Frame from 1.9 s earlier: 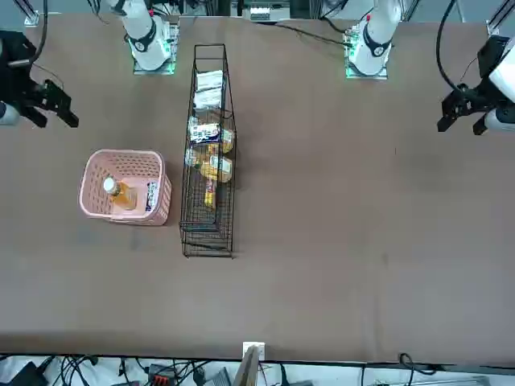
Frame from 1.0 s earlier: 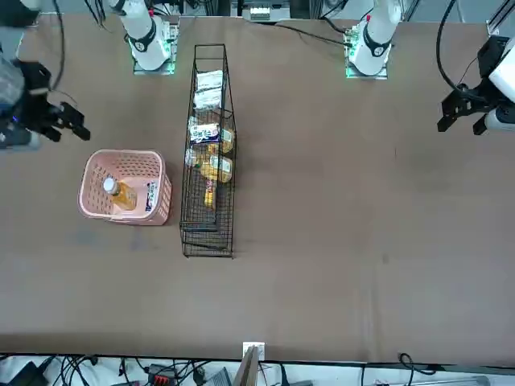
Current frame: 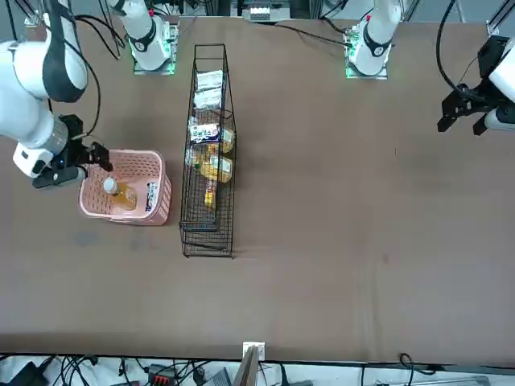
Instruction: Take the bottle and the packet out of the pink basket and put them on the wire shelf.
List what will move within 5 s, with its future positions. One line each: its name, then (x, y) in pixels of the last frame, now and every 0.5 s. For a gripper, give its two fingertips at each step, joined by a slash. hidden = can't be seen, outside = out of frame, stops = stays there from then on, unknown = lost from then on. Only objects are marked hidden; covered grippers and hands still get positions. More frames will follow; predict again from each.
bottle of yellow drink: (121, 194) (121, 194) (121, 194) (121, 194) (121, 194) (121, 194) (121, 194) (120, 194) (120, 195) (112, 191) (99, 181)
left gripper: (111, 170)/(86, 175) (115, 180)/(93, 186) (119, 189)/(98, 194) (122, 189)/(101, 194) (124, 187)/(103, 193) (125, 188)/(104, 194) (126, 190)/(105, 195) (124, 190)/(107, 195) (123, 191)/(109, 195) (114, 184)/(99, 190) (100, 172)/(84, 179)

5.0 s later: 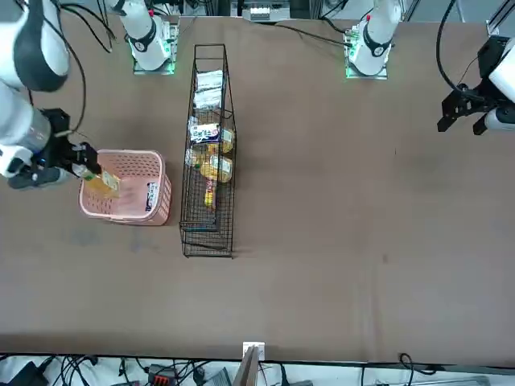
bottle of yellow drink: (99, 181) (112, 188) (129, 195) (147, 198) (163, 198) (182, 193) (194, 191) (198, 193) (202, 196) (205, 198) (206, 201)
left gripper: (100, 172)/(84, 179) (110, 175)/(95, 184) (123, 181)/(110, 191) (140, 185)/(128, 196) (155, 186)/(144, 197) (174, 182)/(164, 194) (186, 181)/(176, 193) (190, 184)/(181, 195) (194, 187)/(186, 198) (197, 190)/(189, 201) (198, 193)/(190, 204)

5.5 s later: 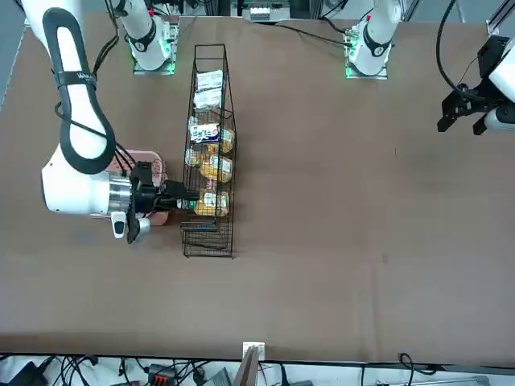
left gripper: (200, 195)/(192, 207) (200, 195)/(192, 207) (201, 196)/(193, 207) (201, 196)/(193, 207) (201, 195)/(193, 208) (202, 195)/(192, 211) (200, 195)/(190, 212) (195, 198)/(183, 212) (177, 197)/(167, 209) (148, 196)/(135, 209) (120, 191)/(105, 204)

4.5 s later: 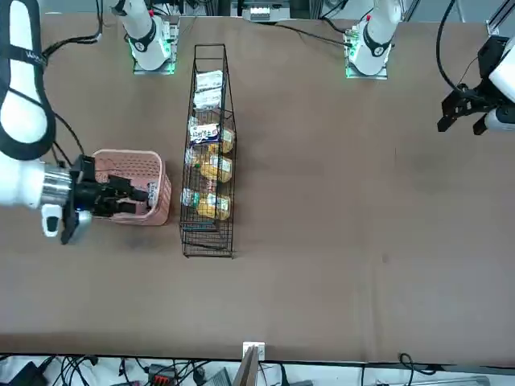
left gripper: (148, 196)/(135, 209) (120, 191)/(105, 204) (105, 188)/(88, 198) (114, 185)/(94, 190) (130, 185)/(109, 188) (142, 189)/(122, 191) (149, 188)/(130, 190) (156, 187)/(138, 190) (157, 189)/(141, 191) (159, 190)/(144, 192) (159, 191)/(146, 193)

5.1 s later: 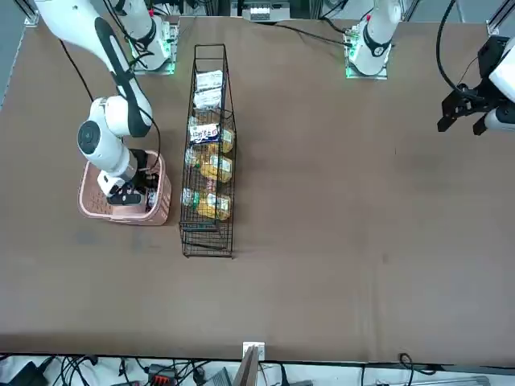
blue and white packet: (151, 196) (151, 196) (151, 196) (151, 196) (151, 196) (151, 196) (151, 197) (151, 196) (146, 192) (136, 180) (123, 167)
left gripper: (159, 191)/(146, 194) (159, 192)/(148, 194) (158, 193)/(148, 195) (158, 193)/(148, 195) (157, 194)/(149, 195) (156, 194)/(150, 195) (156, 194)/(149, 195) (155, 193)/(148, 195) (152, 188)/(143, 189) (143, 175)/(133, 176) (130, 161)/(119, 162)

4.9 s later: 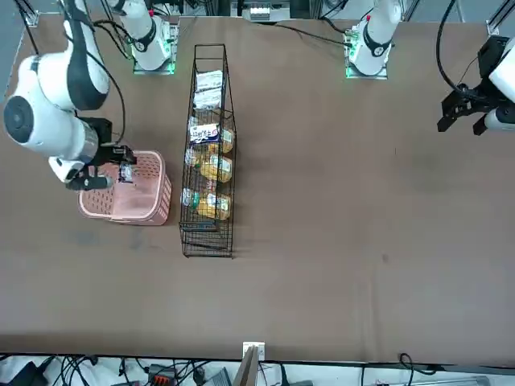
blue and white packet: (126, 169) (113, 163) (120, 153) (138, 138) (147, 133) (168, 143) (184, 150) (196, 157) (200, 162) (203, 164) (203, 169)
left gripper: (134, 162)/(122, 164) (121, 155)/(109, 156) (129, 142)/(113, 146) (146, 126)/(130, 139) (154, 120)/(138, 140) (171, 130)/(158, 155) (185, 138)/(177, 164) (194, 146)/(190, 172) (198, 152)/(195, 178) (200, 156)/(197, 181) (201, 161)/(198, 185)

